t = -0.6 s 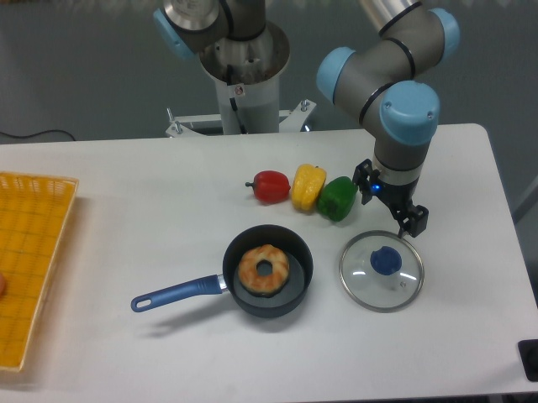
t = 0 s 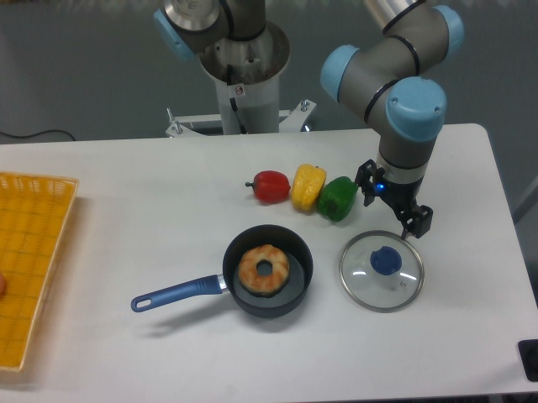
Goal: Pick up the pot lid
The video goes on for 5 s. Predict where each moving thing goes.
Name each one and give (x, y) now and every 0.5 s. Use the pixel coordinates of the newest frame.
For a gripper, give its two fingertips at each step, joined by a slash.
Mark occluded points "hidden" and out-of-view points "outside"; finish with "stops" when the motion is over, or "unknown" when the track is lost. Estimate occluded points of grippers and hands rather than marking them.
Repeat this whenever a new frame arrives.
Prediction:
gripper: (405, 236)/(370, 205) (399, 243)/(365, 212) (408, 244)/(366, 221) (416, 237)/(370, 233) (419, 239)/(375, 247) (410, 245)/(368, 258) (409, 246)/(369, 261) (408, 250)/(369, 265) (404, 255)/(365, 270) stops

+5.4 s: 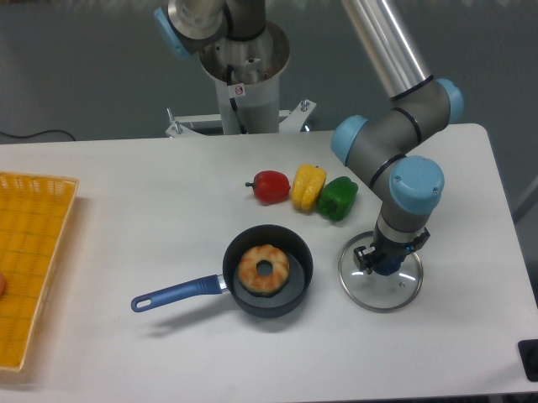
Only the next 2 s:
glass pot lid with blue knob: (381, 271) (382, 270) (383, 269) (384, 262) (375, 250)
gripper: (398, 258)/(368, 270) (397, 259)/(370, 269) (396, 258)/(372, 267) (401, 253)/(377, 262) (390, 240)/(365, 249)

